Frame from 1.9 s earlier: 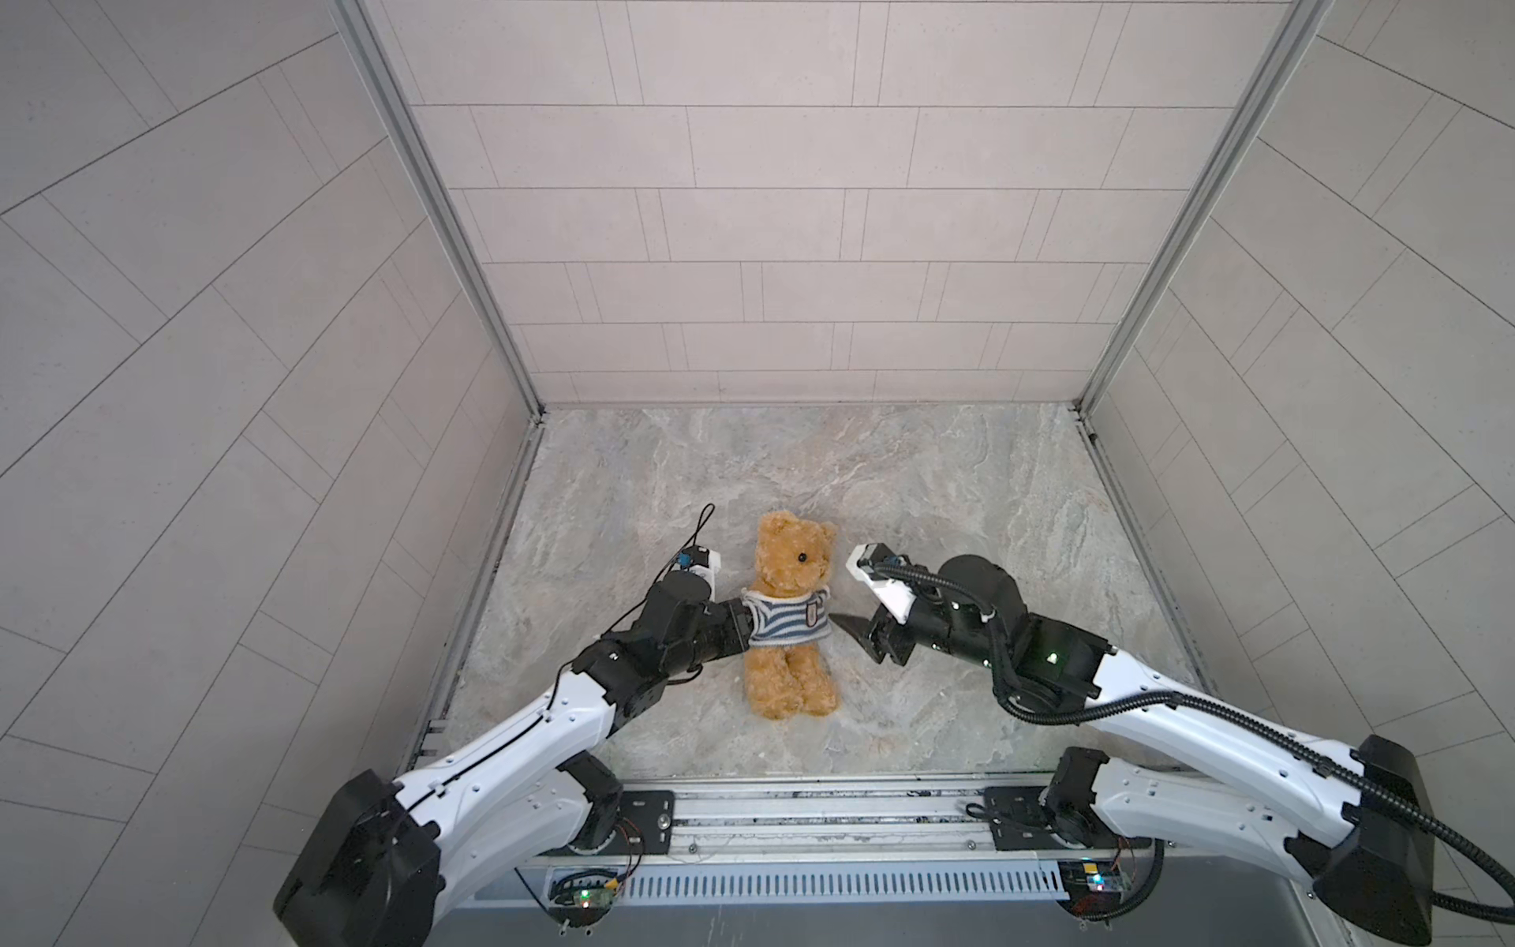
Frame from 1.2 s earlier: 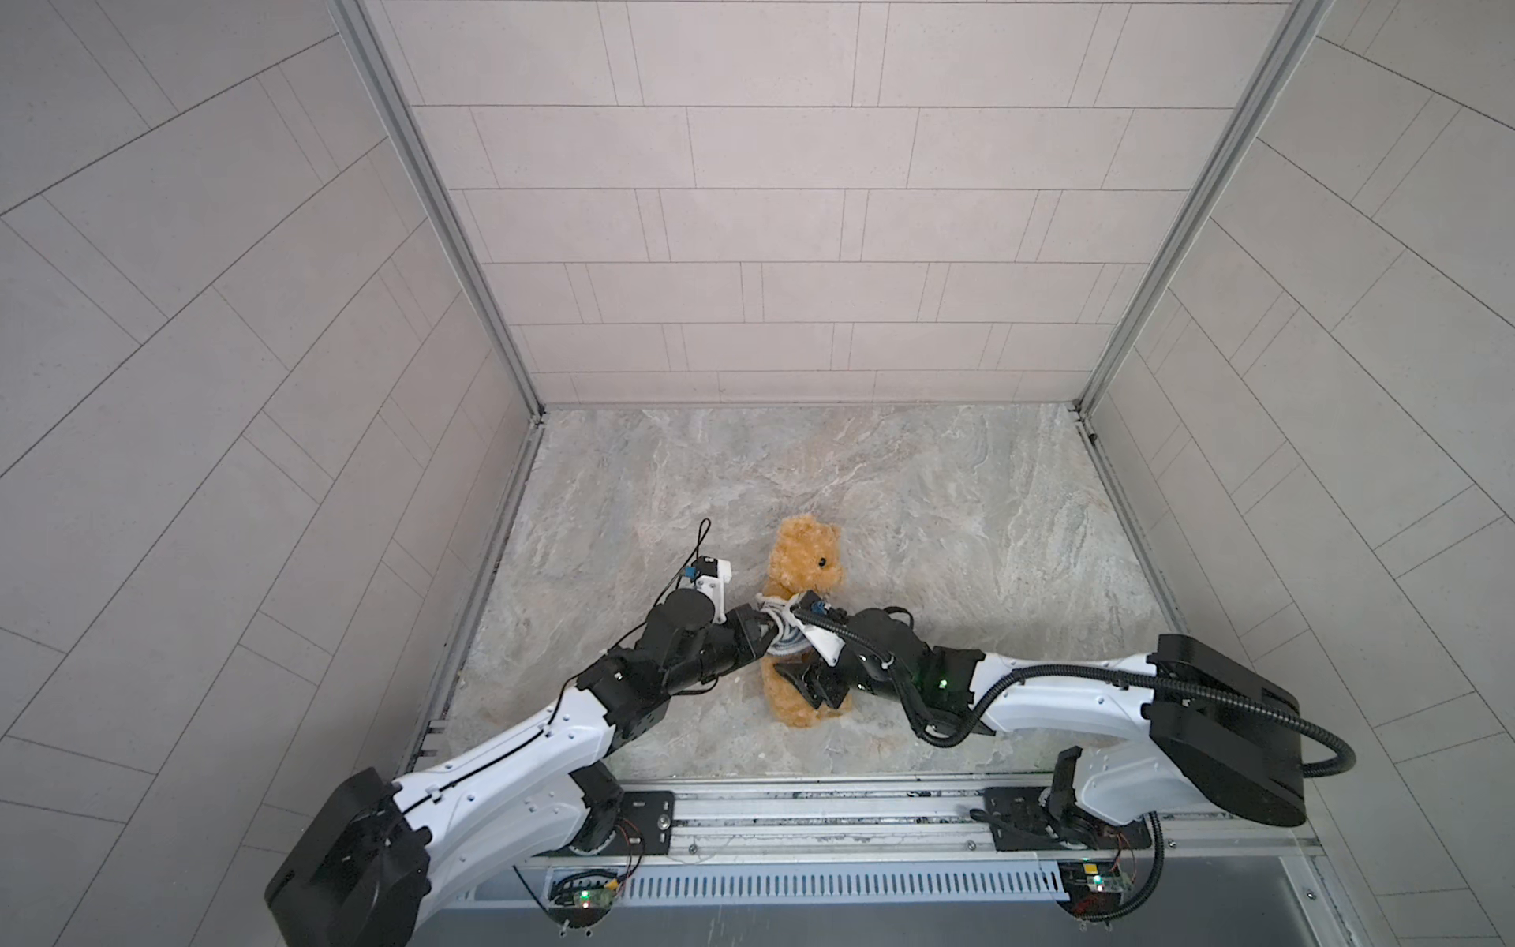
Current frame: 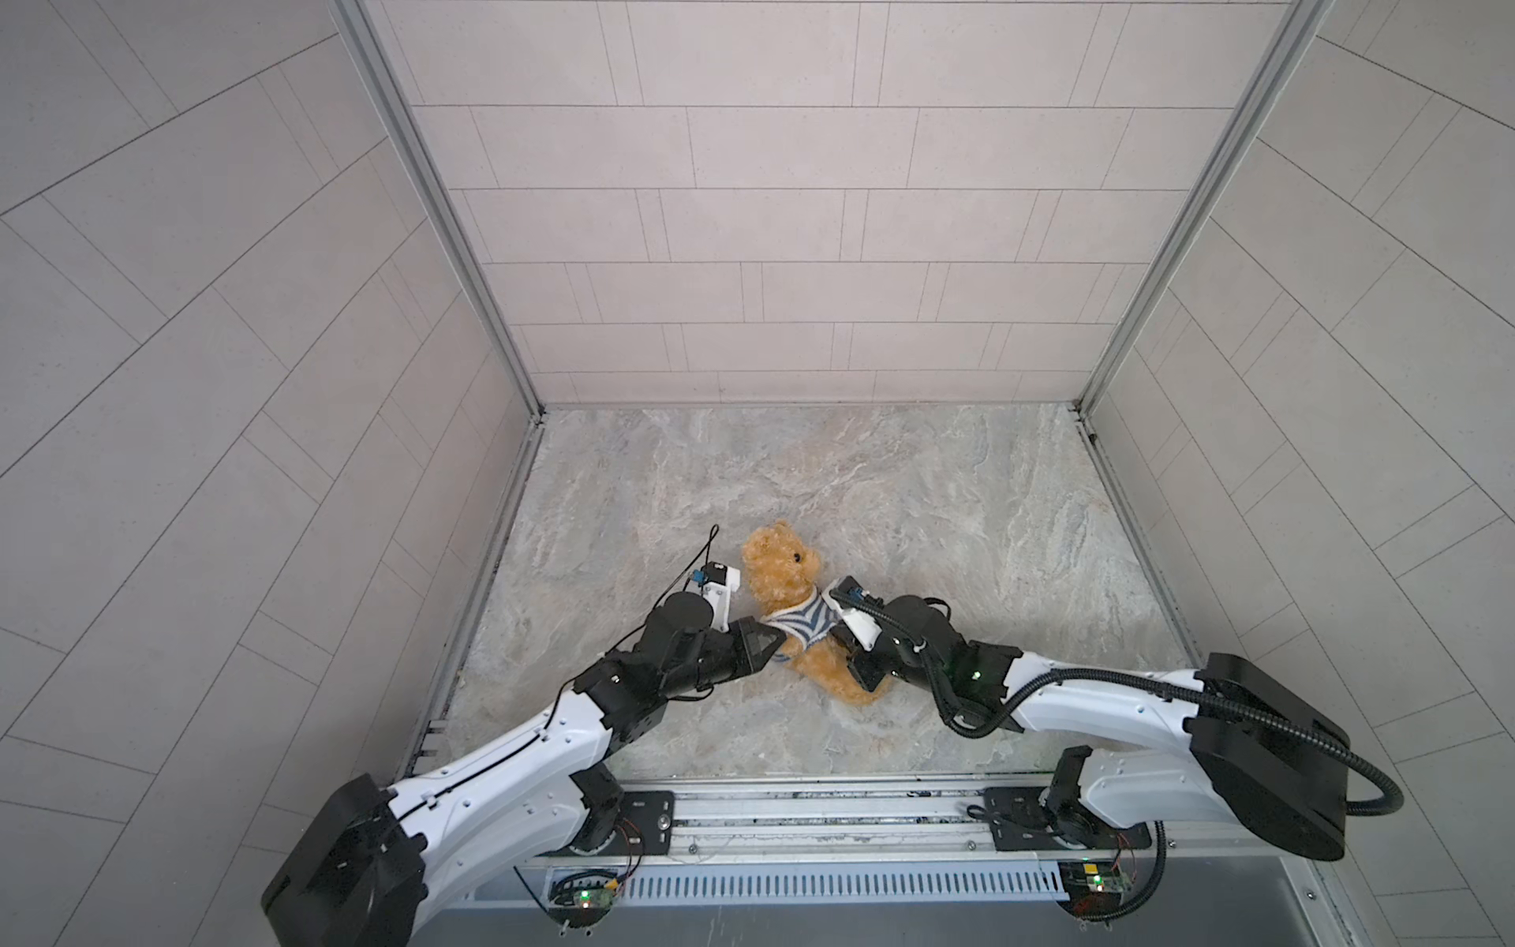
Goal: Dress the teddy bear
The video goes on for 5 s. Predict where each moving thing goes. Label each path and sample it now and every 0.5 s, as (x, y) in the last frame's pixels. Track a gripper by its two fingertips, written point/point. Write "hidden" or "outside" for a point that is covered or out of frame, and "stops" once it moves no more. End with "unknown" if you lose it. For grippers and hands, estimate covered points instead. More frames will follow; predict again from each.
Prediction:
left gripper: (786, 632)/(784, 639) (774, 634)/(772, 642) (769, 649)/(767, 658) (772, 649)/(769, 658) (776, 650)/(773, 659) (780, 652)/(777, 661) (781, 656)/(778, 665) (767, 656)/(765, 665) stops
right gripper: (829, 630)/(836, 642) (786, 651)/(798, 646) (795, 630)/(807, 649) (814, 623)/(824, 639) (812, 621)/(821, 637) (809, 621)/(818, 635) (804, 626)/(813, 640) (810, 630)/(819, 644) (787, 639)/(799, 648) (757, 627)/(772, 651) (763, 620)/(775, 637)

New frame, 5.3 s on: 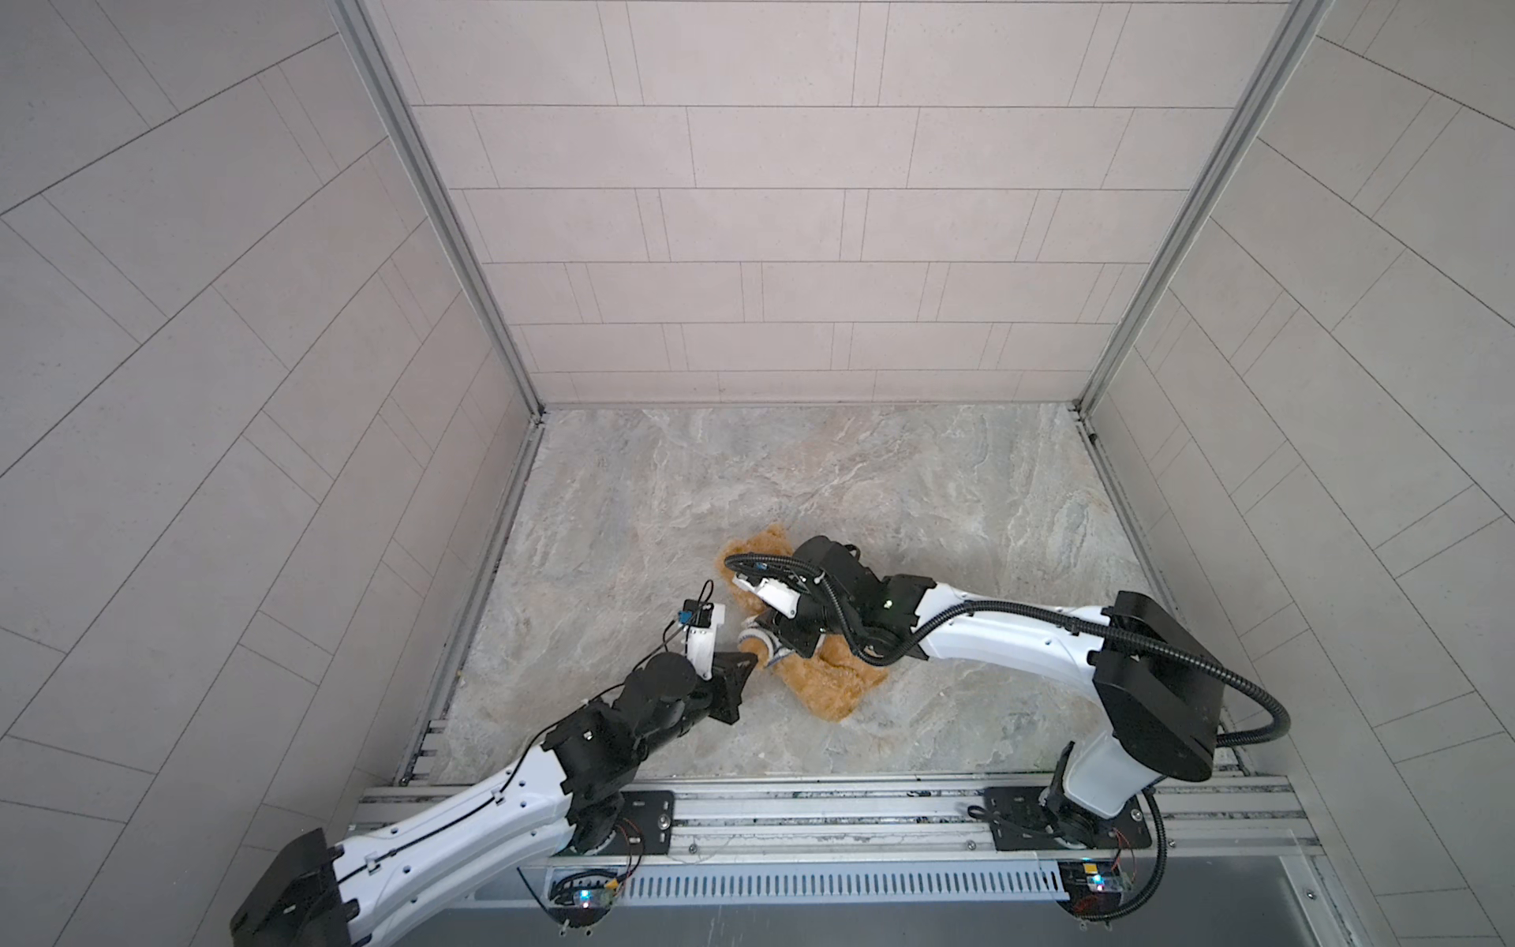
right gripper: (760, 620)/(772, 634) (785, 600)/(797, 614) (795, 595)/(807, 609) (785, 621)/(797, 634) (782, 634)/(793, 646) (787, 628)/(797, 640) (809, 625)/(816, 639) (794, 627)/(803, 639) (778, 633)/(789, 641) (784, 634)/(796, 639) (823, 608)/(835, 613)

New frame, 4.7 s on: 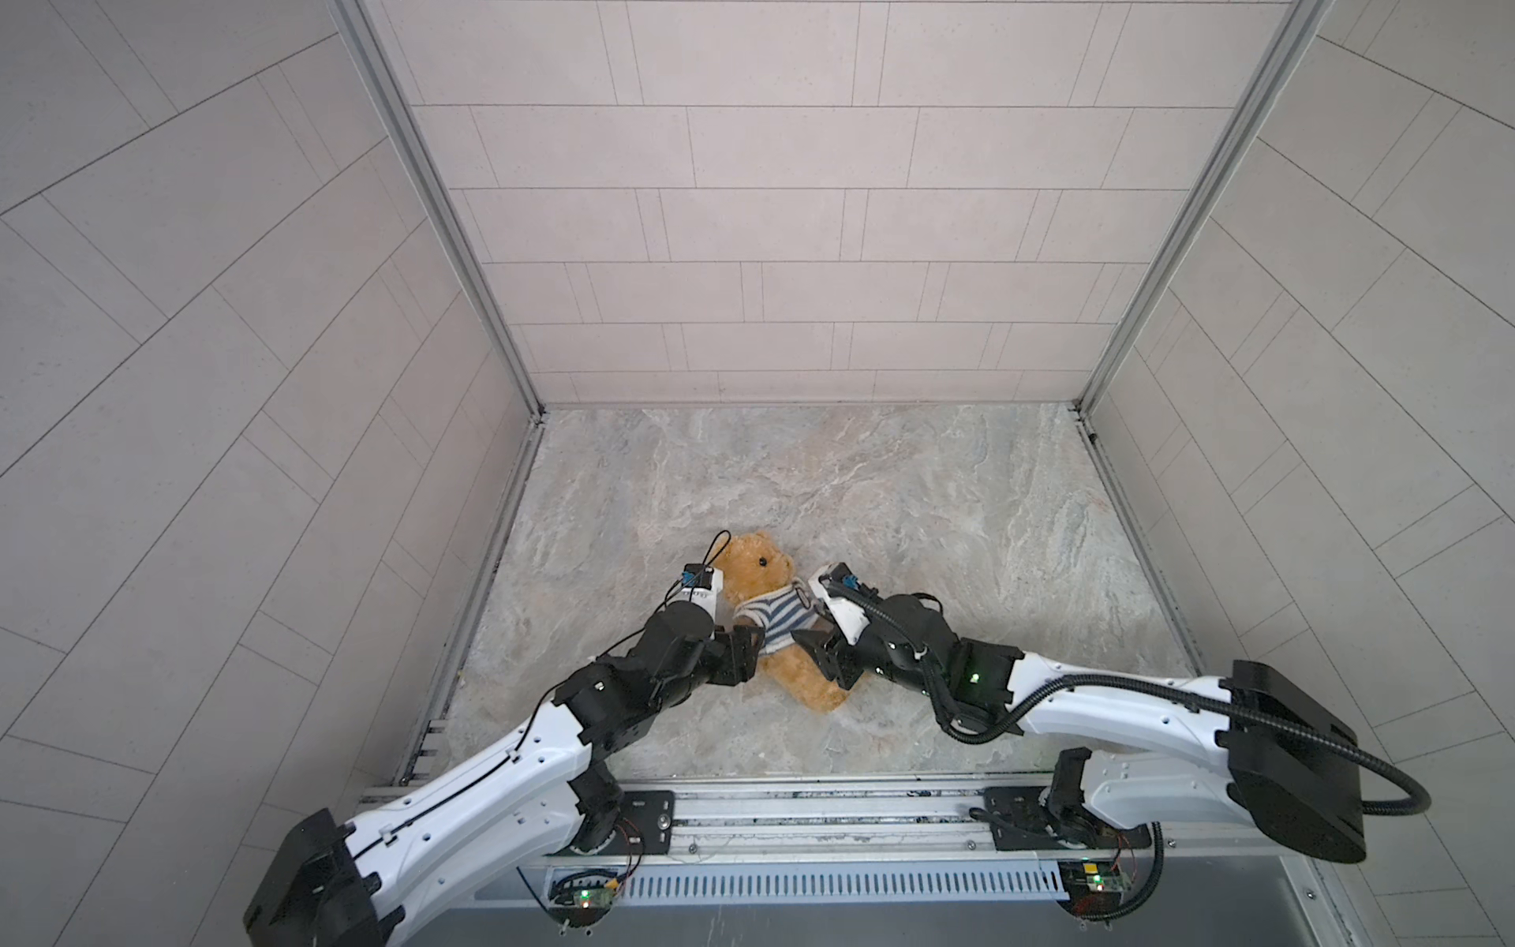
right gripper: (791, 632)/(802, 637) (829, 604)/(841, 608) (798, 624)/(810, 623) (772, 646)/(784, 639) (792, 642)/(804, 635) (811, 638)/(823, 631) (817, 637)/(829, 630) (817, 637)/(829, 629) (817, 636)/(829, 629) (786, 646)/(800, 637) (790, 641)/(802, 635)

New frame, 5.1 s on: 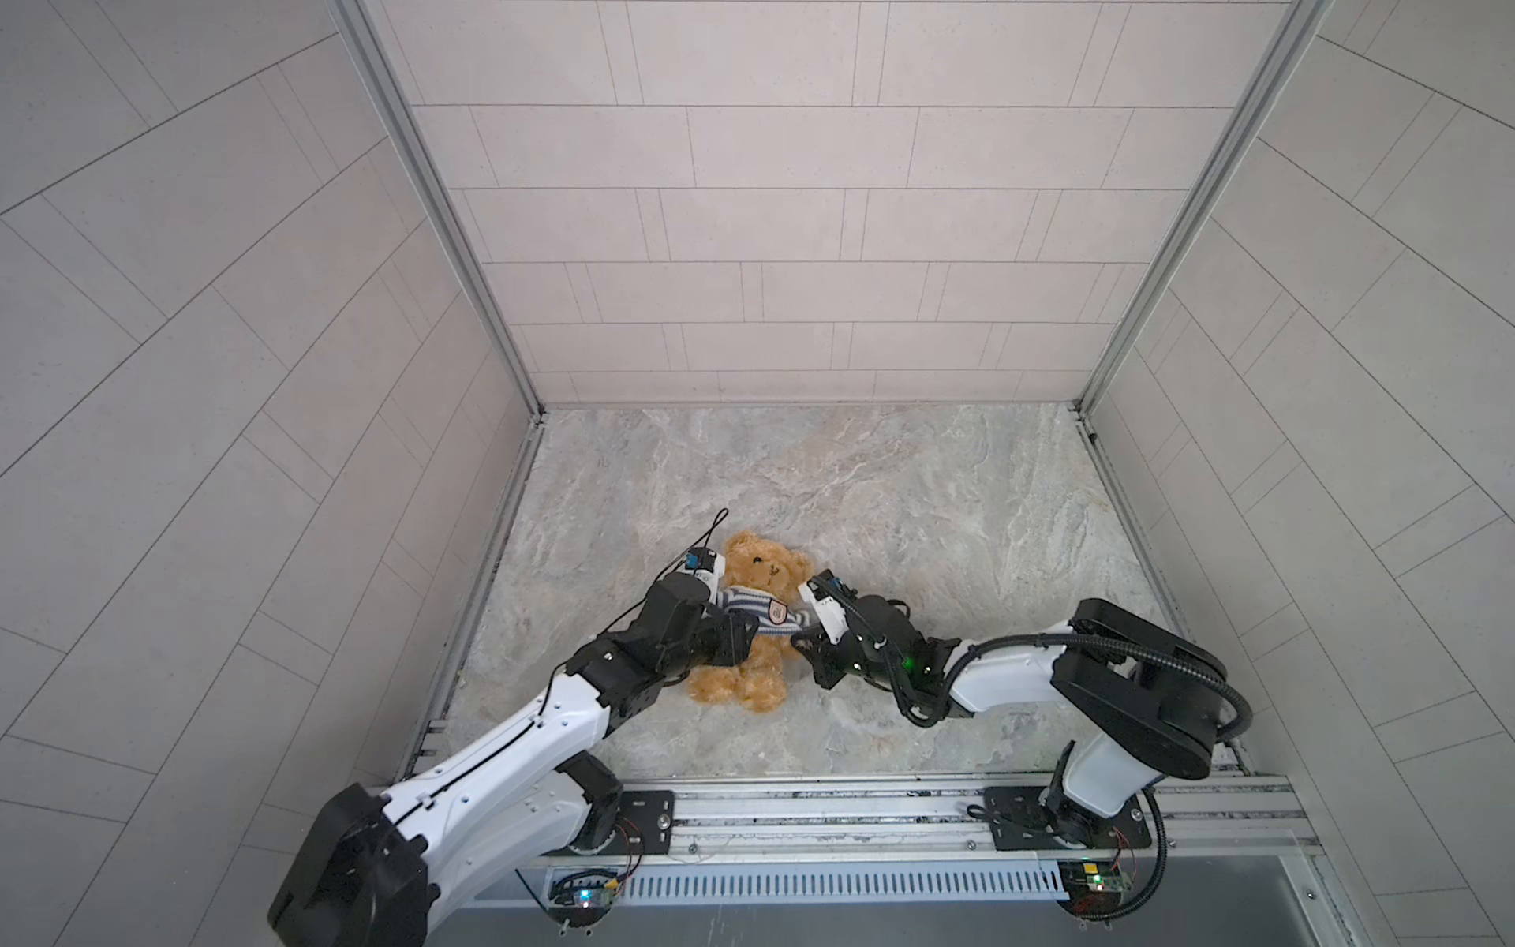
brown teddy bear: (755, 623) (760, 629) (765, 634) (767, 627) (769, 623) (769, 623) (775, 621) (782, 621) (794, 625) stops
blue and white striped sweater: (765, 611) (772, 618) (784, 623) (784, 620) (786, 616) (781, 616) (788, 623) (796, 631) (808, 637) stops
left gripper: (757, 616)/(753, 632) (767, 620)/(763, 634) (786, 630)/(781, 644) (786, 625)/(781, 637) (786, 623)/(781, 634) (786, 623)/(781, 634) (781, 625)/(776, 637) (776, 626)/(771, 639) (775, 623)/(770, 641) (784, 637)/(778, 653) (807, 661)/(800, 673)
right gripper: (791, 639)/(802, 634) (795, 640)/(807, 633) (788, 634)/(800, 630) (791, 644)/(802, 639) (812, 571)/(826, 597) (788, 573)/(807, 599) (800, 582)/(815, 603) (814, 592)/(825, 608) (834, 602)/(841, 616) stops

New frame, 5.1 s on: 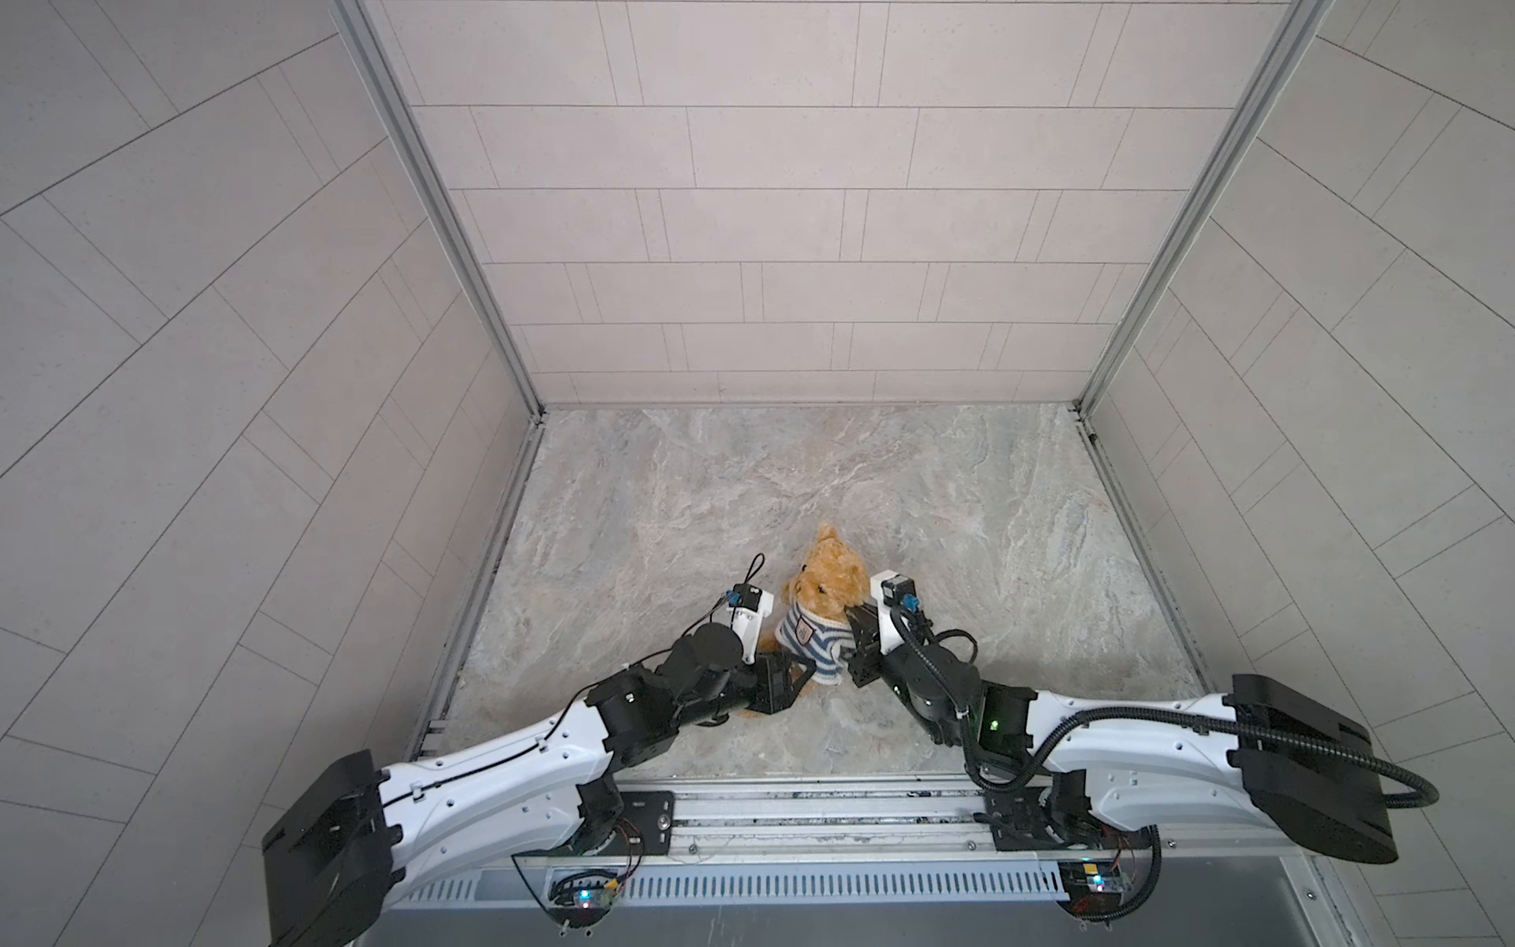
brown teddy bear: (805, 627) (810, 629) (815, 627) (817, 628) (821, 627) stops
blue and white striped sweater: (817, 642) (821, 643) (825, 647) (822, 651) (824, 648) (836, 643) (845, 641) (850, 636) (844, 636) stops
left gripper: (812, 665)/(805, 677) (814, 663)/(808, 675) (803, 671)/(798, 679) (785, 672)/(780, 681) (783, 658)/(779, 667) (805, 659)/(800, 669) (831, 679)/(827, 691) (850, 669)/(845, 681) (831, 658)/(827, 669) (813, 659)/(809, 669) (814, 664)/(809, 674)
right gripper: (845, 608)/(852, 623) (852, 612)/(859, 624) (861, 613)/(868, 625) (867, 614)/(874, 626) stops

